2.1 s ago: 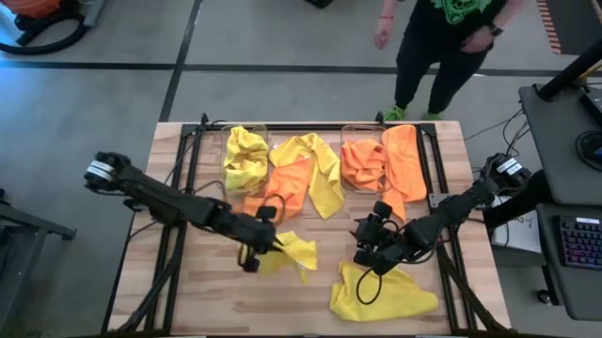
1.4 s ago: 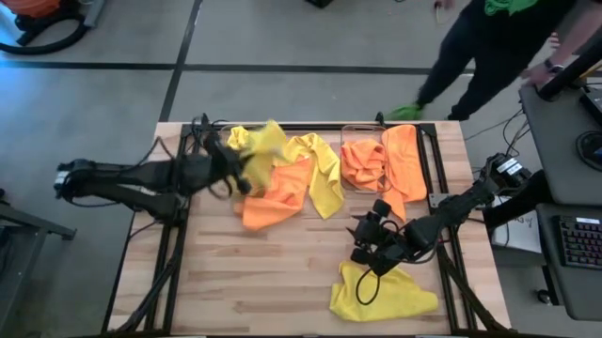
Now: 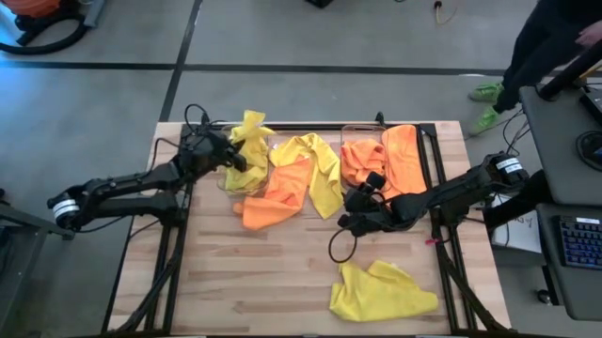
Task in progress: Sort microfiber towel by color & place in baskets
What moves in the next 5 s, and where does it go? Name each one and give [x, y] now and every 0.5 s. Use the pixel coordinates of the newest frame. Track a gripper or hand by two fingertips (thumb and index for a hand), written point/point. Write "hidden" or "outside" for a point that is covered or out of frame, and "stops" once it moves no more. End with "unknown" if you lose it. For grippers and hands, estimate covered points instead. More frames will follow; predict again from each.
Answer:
yellow microfiber towel: [250, 137] [247, 144] [247, 146] [247, 150] [248, 151] stops
hand on the left: outside [530, 3]/[525, 7] [515, 18]/[508, 23] [450, 37]/[442, 42] outside outside outside outside outside outside [492, 9]/[485, 11]
hand on the right: [579, 34]/[576, 41] outside outside [537, 67]/[536, 75] [533, 67]/[532, 76] [529, 68]/[528, 77] [530, 72]/[529, 81] [526, 72]/[525, 81] [523, 74]/[520, 82] [517, 77]/[514, 85] outside
robot's left gripper: [243, 140]/[244, 140] [238, 150]/[239, 151] [237, 152]/[237, 153] [238, 160]/[239, 160] [238, 158]/[242, 161] [228, 150]/[238, 161] [250, 144]/[254, 152] [248, 154]/[248, 154] [247, 161]/[247, 161] [246, 163]/[246, 163] [243, 155]/[247, 161]
robot's right gripper: [342, 192]/[347, 185] [342, 192]/[346, 185] [342, 191]/[346, 185] [347, 182]/[352, 176] [347, 183]/[352, 176] [347, 184]/[351, 177] [347, 184]/[351, 177] [347, 185]/[351, 178] [337, 186]/[339, 180] [341, 171]/[343, 168] [352, 175]/[356, 170]

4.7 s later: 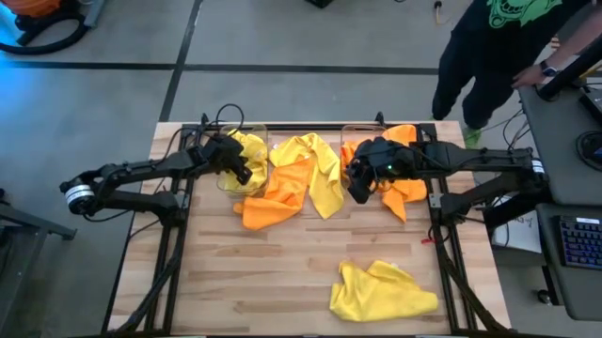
orange microfiber towel: [403, 168] [403, 168] [403, 168] [403, 168] [403, 168] [402, 173] [400, 185] [371, 240] [353, 209] [366, 171] [360, 146]
hand on the left: outside [492, 9]/[485, 11] [546, 7]/[539, 8] outside outside outside outside outside outside outside outside
hand on the right: [515, 78]/[512, 86] outside outside [561, 20]/[563, 28] outside outside outside outside outside outside outside
robot's left gripper: [247, 160]/[247, 160] [239, 149]/[246, 157] [248, 143]/[255, 154] [255, 165]/[258, 177] [255, 156]/[259, 169] [254, 152]/[258, 166] [263, 166]/[266, 180] [278, 183]/[279, 197] stops
robot's right gripper: [344, 171]/[346, 168] [356, 181]/[361, 175] [373, 211]/[381, 204] [392, 219]/[400, 212] [387, 215]/[396, 208] [393, 213]/[395, 211] [391, 224]/[391, 224] [362, 224]/[362, 224] [370, 172]/[370, 172] [388, 133]/[388, 133] [386, 94]/[386, 94]

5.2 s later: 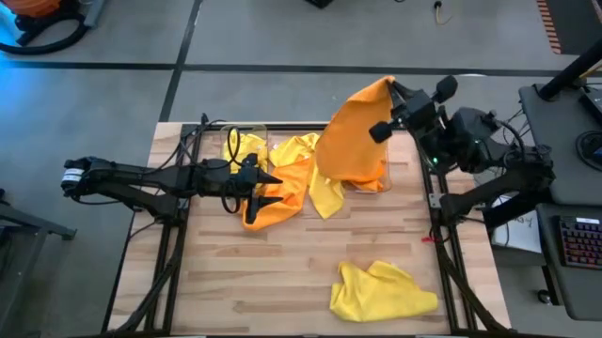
orange microfiber towel: [356, 134] [369, 135] [361, 142] [371, 146] [367, 160] [364, 164] stops
robot's left gripper: [282, 183]/[283, 198] [279, 170]/[280, 187] [269, 156]/[271, 172] [262, 159]/[264, 174] stops
robot's right gripper: [387, 82]/[387, 82] [383, 84]/[383, 84] [372, 102]/[372, 102] [399, 116]/[399, 116] [383, 139]/[383, 139] [373, 146]/[373, 146] [365, 153]/[365, 153] [363, 156]/[363, 156] [359, 159]/[362, 157] [357, 159]/[367, 152] [366, 159]/[377, 153]

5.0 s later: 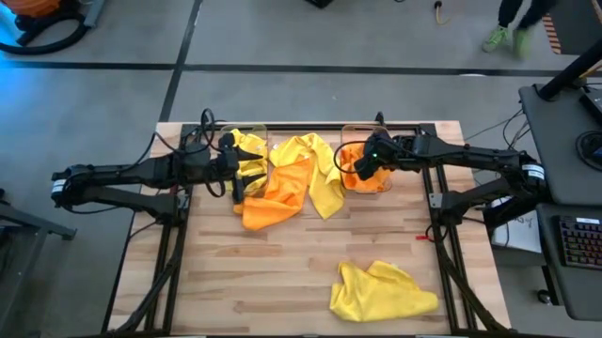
hand on the right: outside outside [493, 7]/[498, 12] [466, 5]/[471, 10] outside outside outside outside outside outside outside
robot's left gripper: [263, 158]/[266, 173] [264, 159]/[267, 174] [264, 159]/[267, 174] [264, 159]/[267, 174] [264, 159]/[267, 174] [264, 160]/[267, 174] [268, 162]/[271, 177] [276, 183]/[275, 197] [279, 198]/[278, 213] [281, 209]/[280, 223] [286, 214]/[285, 228]
robot's right gripper: [366, 159]/[377, 153] [371, 156]/[374, 155] [362, 162]/[362, 162] [357, 165]/[357, 165] [361, 162]/[363, 161] [360, 162]/[367, 157] [361, 160]/[369, 155] [357, 167]/[365, 160] [357, 175]/[363, 166] [358, 204]/[362, 193] [367, 207]/[371, 195]

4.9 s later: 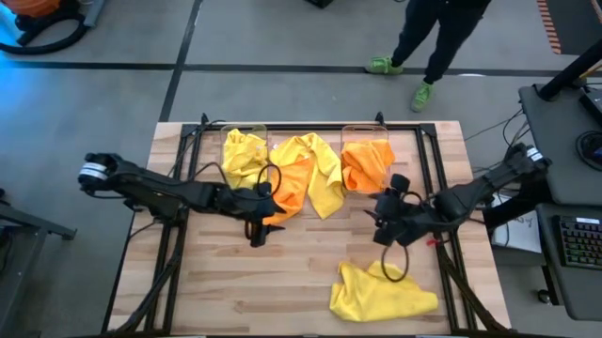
yellow microfiber towel: [314, 169] [314, 169] [314, 169] [314, 169] [314, 169] [314, 169] [314, 169] [314, 171] [314, 172] [325, 183] [339, 196]
orange microfiber towel: [277, 196] [277, 196] [277, 196] [277, 196] [277, 196] [277, 196] [277, 196] [277, 196] [277, 196] [276, 202] [275, 208]
robot's left gripper: [286, 214]/[285, 228] [286, 212]/[286, 226] [287, 205]/[289, 218] [288, 202]/[291, 215] [290, 203]/[293, 214] [285, 199]/[288, 214] [281, 198]/[283, 215] [273, 191]/[275, 208] [273, 190]/[276, 207] [275, 192]/[277, 209] [284, 188]/[285, 207]
robot's right gripper: [364, 209]/[368, 197] [363, 208]/[367, 196] [356, 215]/[360, 204] [356, 215]/[359, 204] [346, 223]/[350, 212] [329, 226]/[333, 215] [321, 227]/[325, 217] [318, 221]/[323, 212] [322, 221]/[322, 221] [329, 222]/[329, 222] [337, 190]/[337, 190]

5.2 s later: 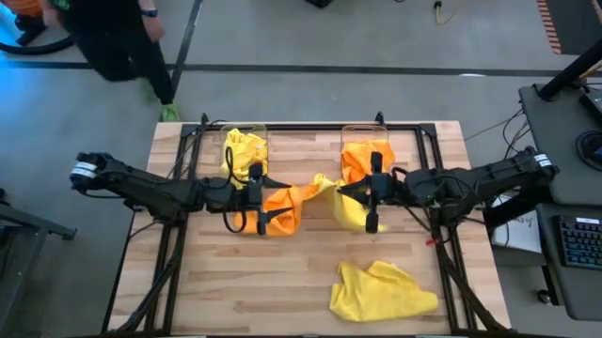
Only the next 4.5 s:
yellow microfiber towel: [347, 202] [333, 219] [322, 229] [316, 225] [310, 221] [302, 219] [294, 215] stops
hand on the left: [58, 23]/[51, 26] [32, 81]/[25, 86] [17, 116]/[9, 121] outside outside outside outside outside outside outside
hand on the right: [149, 35]/[155, 41] [131, 78]/[139, 82] [115, 133]/[123, 137] [103, 206]/[109, 211] [90, 279]/[95, 286] outside outside outside outside outside
robot's left gripper: [292, 188]/[293, 207] [314, 192]/[315, 211] [297, 192]/[298, 211] [282, 208]/[278, 227] [296, 203]/[296, 220] [301, 211]/[301, 212] [291, 206]/[291, 206] [286, 190]/[286, 190] [295, 194]/[295, 194] [294, 195]/[294, 199]
robot's right gripper: [337, 190]/[337, 190] [326, 194]/[326, 194] [317, 196]/[317, 196] [307, 189]/[307, 189] [303, 185]/[303, 185] [306, 182]/[306, 182] [317, 182]/[321, 166] [323, 195]/[327, 172] [299, 208]/[301, 185] [294, 202]/[294, 201]

